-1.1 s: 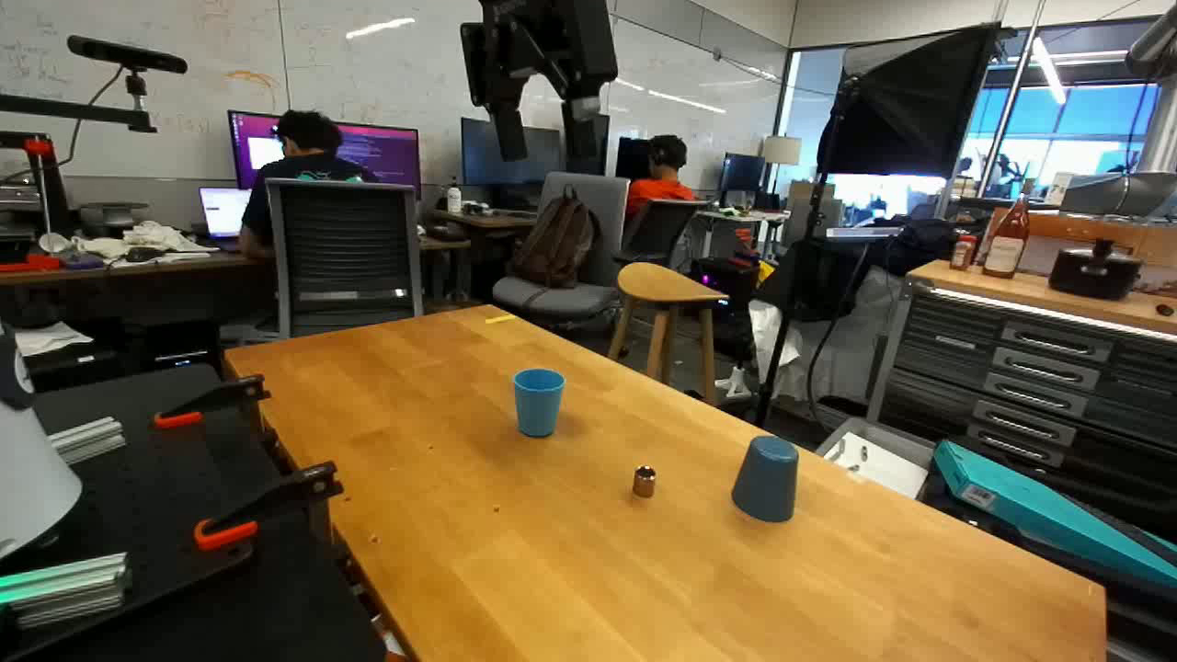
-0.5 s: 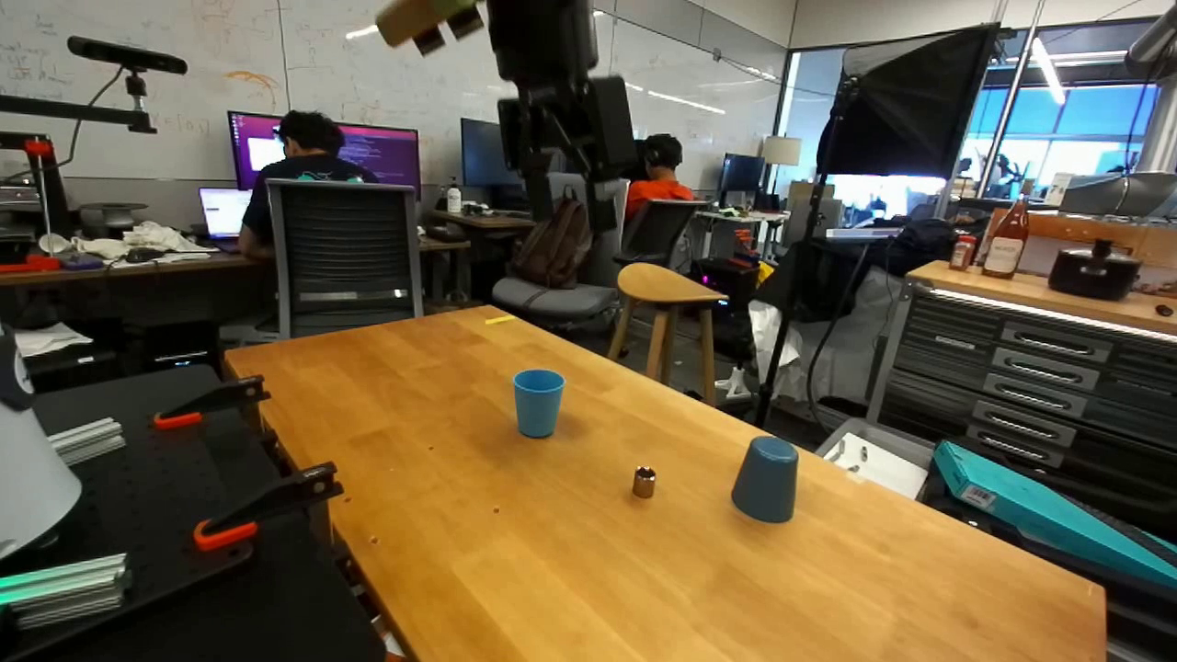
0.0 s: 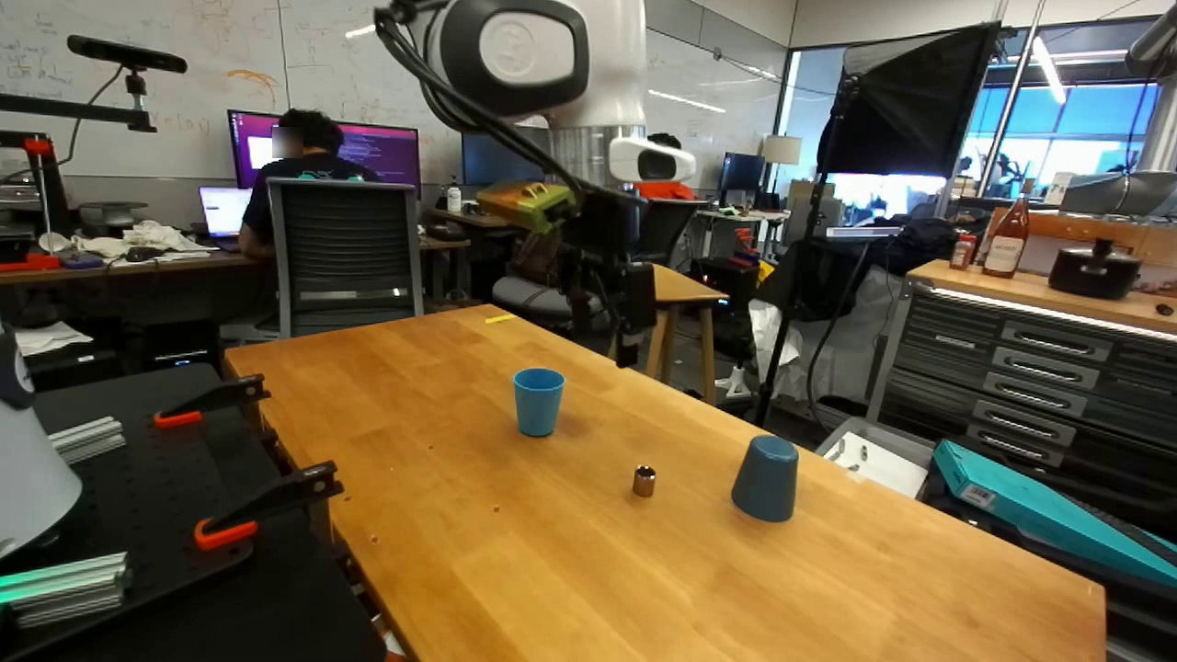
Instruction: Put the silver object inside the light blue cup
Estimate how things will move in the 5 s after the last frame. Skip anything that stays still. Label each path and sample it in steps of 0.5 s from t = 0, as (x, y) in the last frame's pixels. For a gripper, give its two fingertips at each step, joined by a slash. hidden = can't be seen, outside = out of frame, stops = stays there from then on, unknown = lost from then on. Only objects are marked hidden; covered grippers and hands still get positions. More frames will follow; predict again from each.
silver metal socket: (644, 482) (644, 482) (644, 482) (644, 483) (644, 493) (668, 412) (604, 336) (554, 342) (539, 370) hidden hidden
gripper: (627, 364)/(583, 339) (664, 436)/(629, 405) (668, 504)/(638, 468) (655, 516)/(634, 487) (649, 515)/(639, 499) (676, 435)/(664, 424) (611, 333)/(600, 321) (537, 355)/(529, 341) (548, 378)/(539, 364) (541, 390)/(525, 361) (584, 372)/(555, 332)

